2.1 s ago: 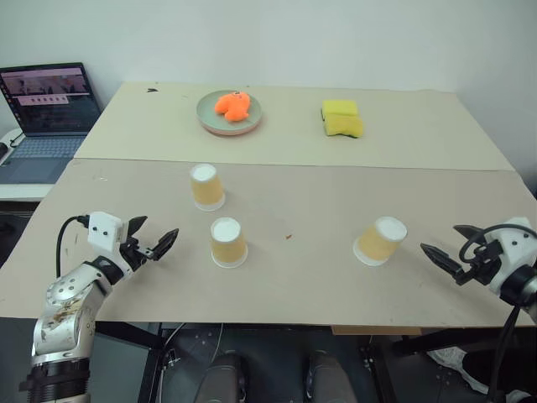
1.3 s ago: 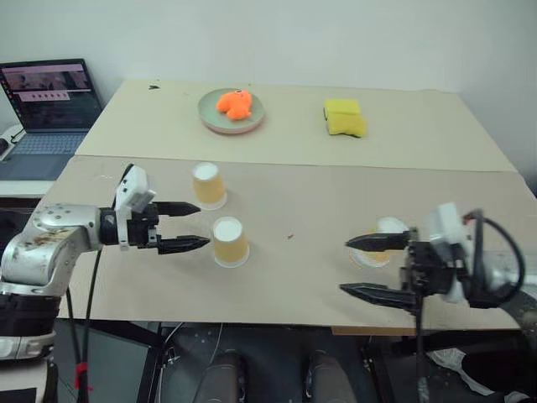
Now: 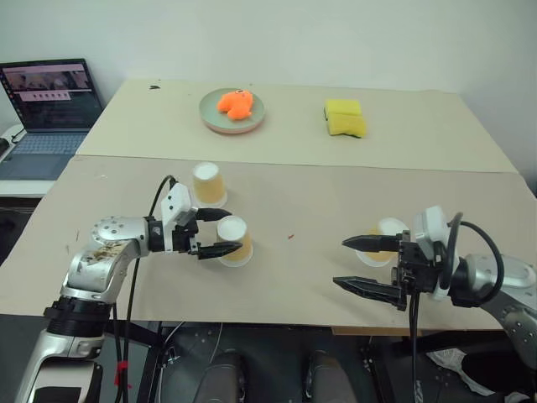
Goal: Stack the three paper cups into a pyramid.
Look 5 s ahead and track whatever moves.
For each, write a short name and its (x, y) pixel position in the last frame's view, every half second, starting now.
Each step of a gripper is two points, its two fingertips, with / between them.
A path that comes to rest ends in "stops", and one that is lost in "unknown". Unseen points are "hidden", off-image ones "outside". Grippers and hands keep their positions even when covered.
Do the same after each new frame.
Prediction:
yellow paper cup: (234, 241) (253, 224) (320, 217) (318, 221) (316, 221) stops
yellow paper cup: (209, 186) (209, 186) (209, 186) (209, 186) (209, 186) (209, 186) (209, 186) (209, 186) (226, 184) (243, 182) (261, 203)
left gripper: (232, 214)/(243, 244) (249, 199)/(262, 224) (321, 190)/(331, 218) (291, 180)/(304, 208) (251, 161)/(270, 190) (212, 142)/(239, 168) (204, 148)/(232, 167) (198, 150)/(227, 165) (220, 152)/(243, 168) (241, 154)/(259, 172) (266, 175)/(276, 199)
right gripper: (341, 243)/(332, 280) (341, 238)/(331, 275) (343, 243)/(331, 281) (340, 243)/(329, 280) (337, 242)/(326, 279) (334, 239)/(324, 276) (333, 240)/(322, 276) (333, 240)/(321, 276) (335, 238)/(322, 274) stops

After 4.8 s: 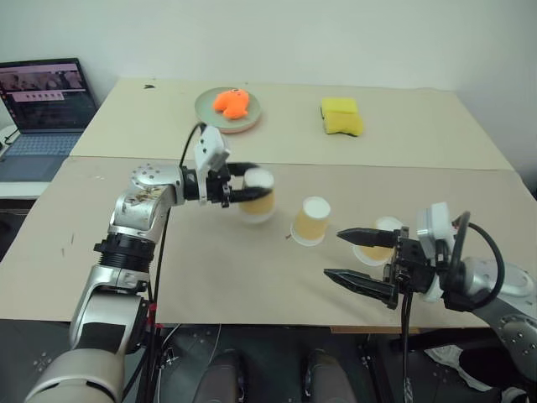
yellow paper cup: (258, 195) (267, 215) (274, 220) (274, 218) stops
yellow paper cup: (380, 242) (380, 242) (380, 242) (380, 242) (380, 242) (380, 242) (380, 242) (380, 242) (379, 240) (377, 236) (376, 224)
left gripper: (259, 166)/(272, 191) (275, 189)/(283, 213) (281, 187)/(289, 211) (273, 165)/(284, 190) (265, 144)/(280, 168) (291, 185)/(292, 228) (305, 211)/(301, 258) (297, 217)/(295, 262) (289, 213)/(290, 257) (279, 206)/(284, 249) (262, 201)/(272, 241)
right gripper: (336, 234)/(324, 270) (338, 237)/(324, 272) (341, 237)/(326, 270) (348, 234)/(331, 267) (354, 231)/(336, 263) (431, 228)/(399, 248) (450, 234)/(413, 244) (426, 238)/(395, 253) (413, 226)/(385, 242) (402, 217)/(377, 231) (393, 200)/(370, 213)

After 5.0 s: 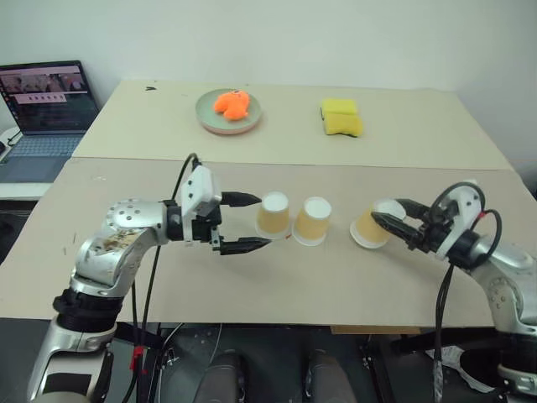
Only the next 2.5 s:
yellow paper cup: (376, 224) (321, 187) (303, 188) stops
left gripper: (262, 201)/(272, 241) (243, 206)/(255, 244) (240, 206)/(255, 243) (242, 207)/(257, 243) (243, 205)/(259, 240) (210, 201)/(233, 223)
right gripper: (393, 200)/(370, 213) (327, 156)/(315, 183) (301, 158)/(296, 187) (301, 156)/(298, 187) (314, 154)/(309, 185) (386, 171)/(368, 196)

